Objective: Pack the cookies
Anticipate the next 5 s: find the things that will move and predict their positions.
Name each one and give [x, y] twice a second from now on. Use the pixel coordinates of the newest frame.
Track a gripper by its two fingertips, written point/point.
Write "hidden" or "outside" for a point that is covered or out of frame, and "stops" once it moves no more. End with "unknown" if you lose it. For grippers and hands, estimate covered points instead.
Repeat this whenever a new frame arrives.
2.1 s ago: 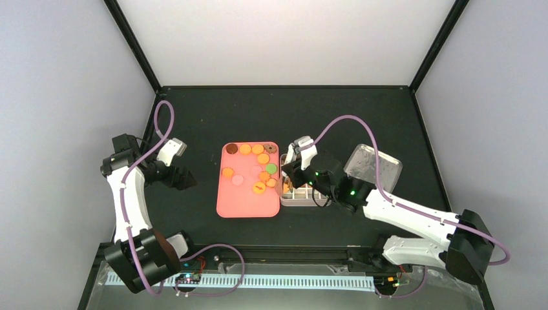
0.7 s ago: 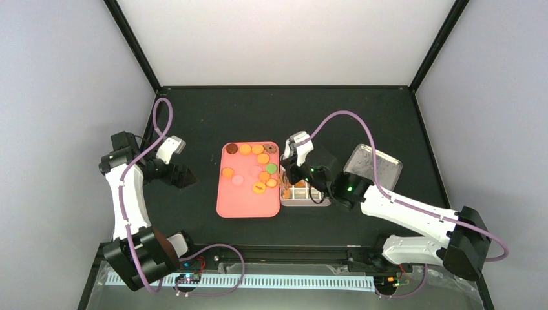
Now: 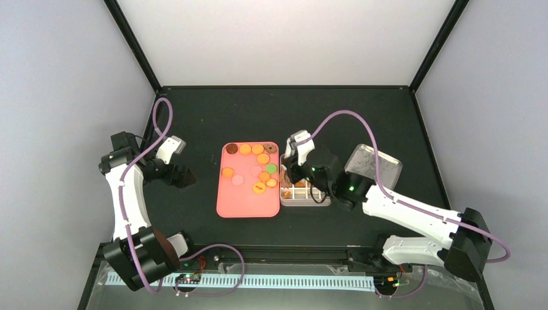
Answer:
white-handled metal tongs: [287, 165] [238, 158] [236, 160] [235, 163] [254, 160] [282, 162] [296, 168] [303, 168] [308, 165] stops
pink round cookie: [237, 180] [237, 180] [239, 182] [241, 183] [257, 180] [283, 183] [297, 188] [302, 188] [303, 188] [301, 189] [300, 191]
right gripper: [282, 162]/[290, 164] [234, 154]/[243, 156] [232, 157]/[240, 158] [230, 159]/[238, 160] [250, 156]/[257, 158] [279, 159]/[286, 161] [292, 164]/[300, 166] [299, 163]/[307, 166] [305, 160]/[312, 163] stops

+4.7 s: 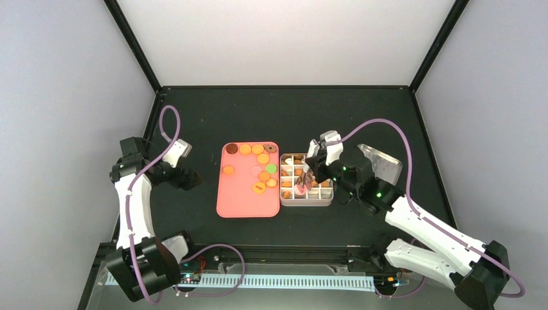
white-handled metal tongs: [308, 165] [312, 170] [308, 165] [292, 158] [276, 151] [262, 146] [263, 147] [265, 146] [270, 136] [302, 156] [310, 163]
green round cookie: [271, 169] [271, 169] [271, 169] [271, 169] [271, 169] [271, 169] [271, 169] [271, 167] [274, 157] [302, 177] [309, 185]
right gripper: [305, 160]/[313, 164] [308, 164]/[316, 168] [305, 159]/[313, 163] [287, 154]/[296, 156] [270, 148]/[279, 149] [255, 144]/[265, 144] [256, 145]/[265, 145] [258, 144]/[267, 145] [267, 132]/[274, 134] [299, 152]/[306, 154] [307, 160]/[314, 162]

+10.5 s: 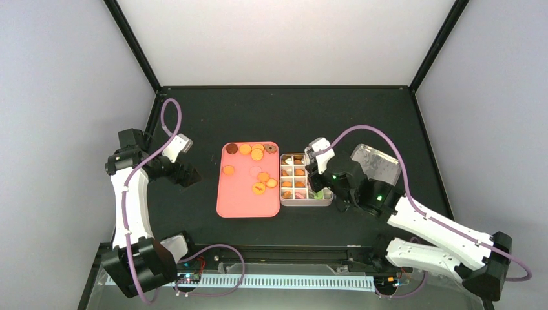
right gripper: [306, 168]/[313, 170] [302, 164]/[310, 165] [302, 166]/[310, 168] [303, 165]/[311, 168] [305, 163]/[313, 166] [307, 159]/[314, 162] [310, 160]/[318, 162] [310, 162]/[317, 164] [309, 161]/[316, 163] [307, 159]/[314, 160] [307, 156]/[315, 158]

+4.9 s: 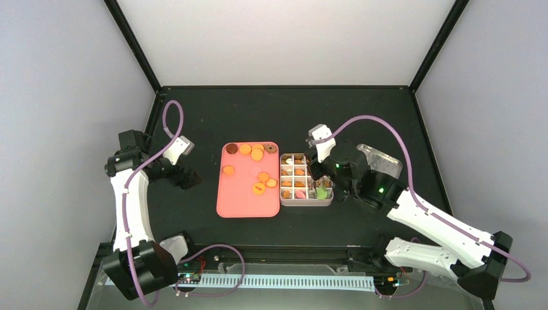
white-handled metal tongs: [313, 165] [316, 161] [324, 165] [328, 168] [329, 167] [318, 163] [309, 166] [312, 164] [325, 164] [323, 164] [312, 164]
right gripper: [307, 157]/[314, 158] [310, 152]/[318, 154] [319, 153]/[328, 156] [324, 154]/[332, 158] [325, 153]/[334, 157] [312, 153]/[321, 154] [301, 160]/[309, 159] [304, 157]/[312, 157] [319, 155]/[328, 157] [317, 153]/[325, 155] [300, 155]/[309, 155]

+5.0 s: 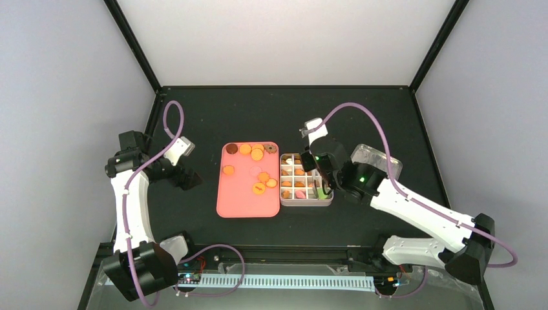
white-handled metal tongs: [312, 164] [303, 168] [291, 159] [270, 168] [263, 166] [257, 163] [256, 161] [256, 159] [256, 158] [255, 158] [260, 161]
left gripper: [202, 180]/[196, 185] [206, 182]/[200, 188] [222, 170]/[229, 192] [243, 183]/[241, 204] [246, 185]/[241, 203] [248, 188]/[242, 202] [247, 194]/[244, 200] [247, 192]/[244, 197] [247, 191]/[244, 196] [247, 192]/[244, 197] [243, 184]/[242, 201]
right gripper: [301, 155]/[309, 155] [289, 163]/[297, 160] [279, 139]/[287, 136] [260, 145]/[265, 139] [252, 144]/[257, 138] [243, 144]/[248, 137] [243, 148]/[251, 139] [246, 159]/[258, 147] [247, 164]/[256, 156] [244, 164]/[250, 159] [252, 164]/[255, 159]

